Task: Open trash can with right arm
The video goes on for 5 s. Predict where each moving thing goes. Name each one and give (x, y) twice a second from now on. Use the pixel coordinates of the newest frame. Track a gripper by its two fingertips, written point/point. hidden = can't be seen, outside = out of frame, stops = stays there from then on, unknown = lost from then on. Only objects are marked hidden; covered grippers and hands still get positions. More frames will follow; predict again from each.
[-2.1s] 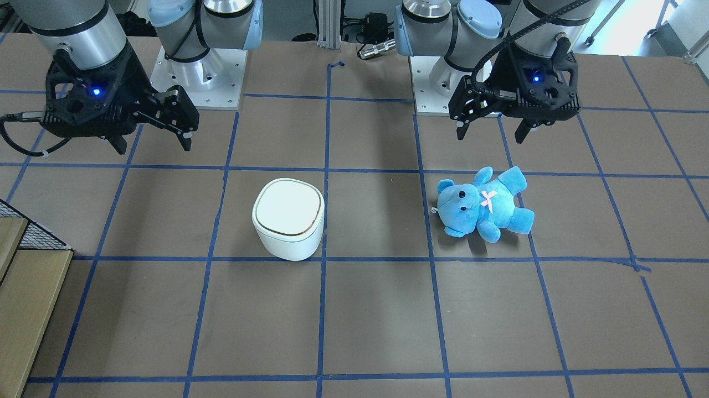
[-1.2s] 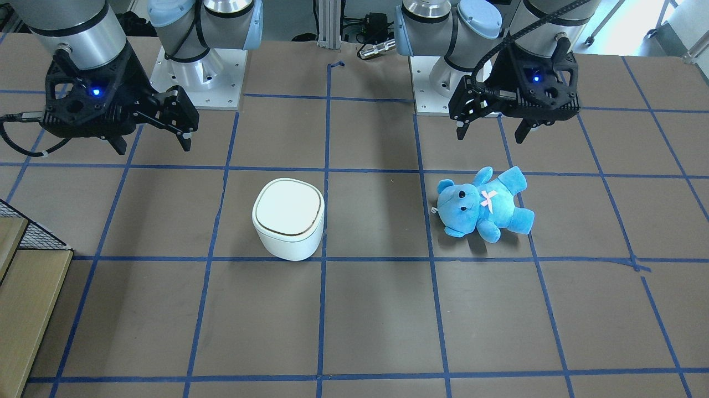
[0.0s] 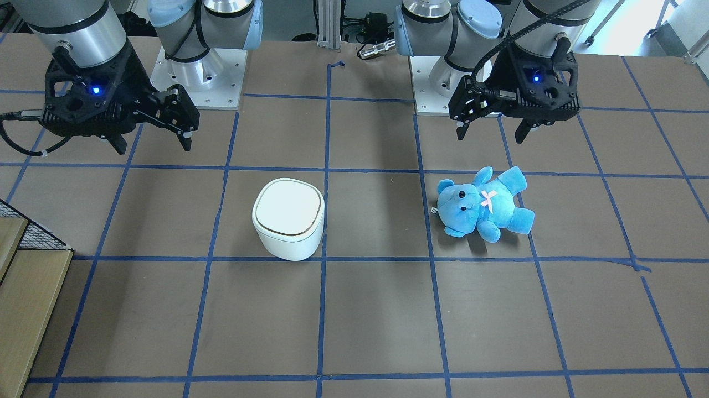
robot's right gripper: (185, 146)/(126, 148) (185, 146)/(126, 148) (192, 147)/(133, 147) (267, 156)/(222, 156) (268, 171)/(266, 172) (262, 197)/(261, 198) (268, 207)/(268, 207) (277, 206)/(277, 206) stops

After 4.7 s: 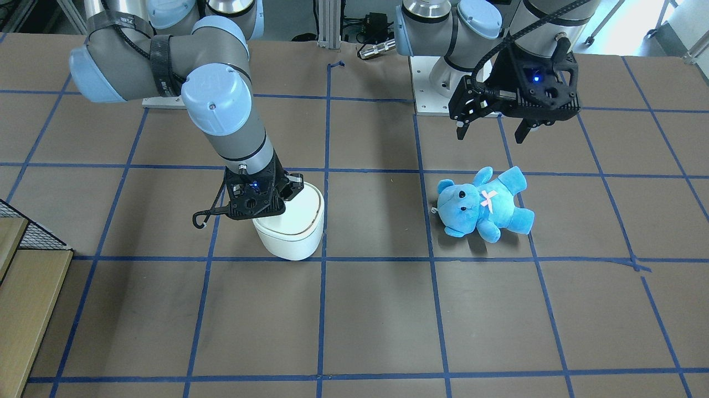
robot's right gripper: (277, 207)/(277, 207) (275, 202)/(275, 202) (264, 164)/(264, 164) (227, 142)/(222, 143) (188, 137)/(142, 143) (171, 152)/(106, 160) (163, 158)/(95, 163) (168, 146)/(104, 150) (151, 152)/(85, 155) (152, 143)/(87, 145) (178, 133)/(116, 132)

